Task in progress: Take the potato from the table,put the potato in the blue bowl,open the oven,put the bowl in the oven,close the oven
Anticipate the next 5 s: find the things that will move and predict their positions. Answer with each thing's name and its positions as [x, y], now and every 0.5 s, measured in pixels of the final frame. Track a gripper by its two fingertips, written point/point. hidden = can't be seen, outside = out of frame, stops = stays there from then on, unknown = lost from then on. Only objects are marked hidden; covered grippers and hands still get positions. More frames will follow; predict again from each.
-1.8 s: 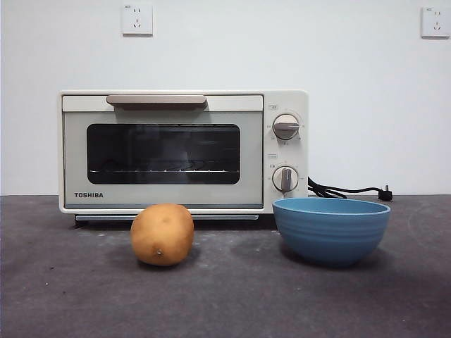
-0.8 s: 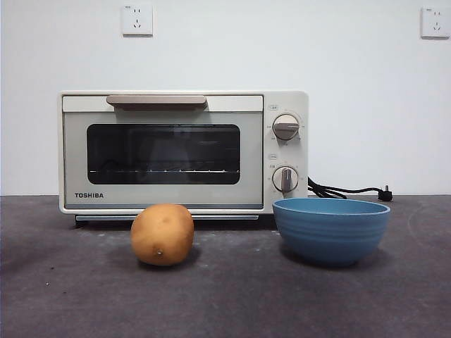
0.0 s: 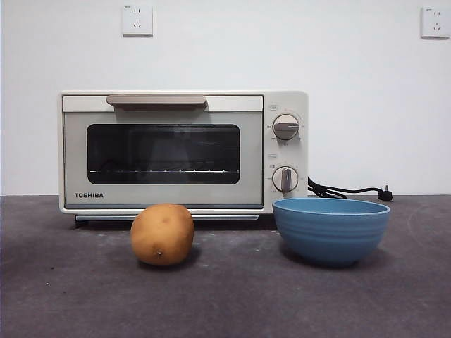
brown potato: [162, 234] [162, 234] [162, 234] [162, 234] [162, 234] [162, 234] [176, 176] [263, 113] [328, 158] [332, 218] [333, 226]
right gripper: outside outside [317, 0]/[365, 17] [206, 22]/[273, 80] [133, 133]/[211, 162] [121, 212]/[201, 224] [142, 171]/[209, 177] [233, 109]/[291, 110] [296, 157]/[353, 152] [300, 218]/[357, 214] [306, 160]/[367, 166]

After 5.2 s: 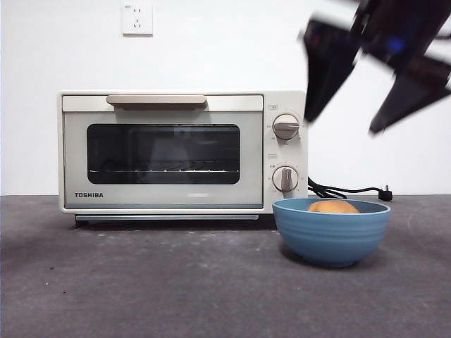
brown potato: [333, 227] [333, 227] [333, 227] [333, 227] [333, 227] [333, 227] [335, 227] [304, 176] [236, 137] [199, 142] [202, 147]
blue bowl: [331, 231] [331, 231] [331, 231] [331, 231] [331, 231] [331, 231] [333, 231] [304, 181] [236, 141] [198, 145] [200, 150]
oven door with glass window: [163, 151] [163, 151] [163, 151] [152, 164] [146, 209] [145, 222] stops
left gripper: outside [127, 78]/[129, 75] [138, 93]/[141, 90] [132, 136]/[137, 132] [113, 119]/[117, 117] outside outside outside outside outside outside
right gripper: [308, 122]/[372, 132] outside outside outside [401, 13]/[450, 21] [380, 113]/[439, 124] [375, 193]/[402, 199] [349, 175]/[356, 176] [278, 140]/[284, 143] [235, 147]/[240, 149] [234, 145]/[241, 154]

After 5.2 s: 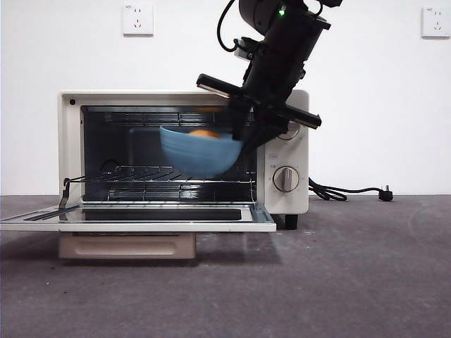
blue bowl: [201, 151] [197, 156] [197, 156] [197, 156] [197, 156] [197, 156] [198, 154] [200, 147] [202, 142] [203, 145] [203, 146]
oven door with glass window: [145, 221] [145, 221] [145, 221] [145, 221] [145, 221] [145, 221] [145, 218] [147, 190] [155, 157] [162, 151] [163, 151]
left gripper: outside outside outside outside outside outside [16, 245]/[19, 240] [36, 209]/[39, 204] [51, 157]/[52, 153] [58, 137]/[59, 133] [53, 92]/[54, 89]
right gripper: [235, 141]/[243, 155] [223, 134]/[248, 154] [244, 97]/[269, 107] [309, 2]/[333, 4] outside outside outside outside outside outside outside

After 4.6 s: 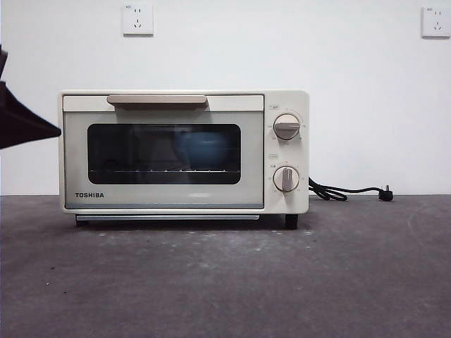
left gripper: [59, 134]/[61, 131] [51, 81]/[53, 77] outside outside outside outside outside outside outside outside outside

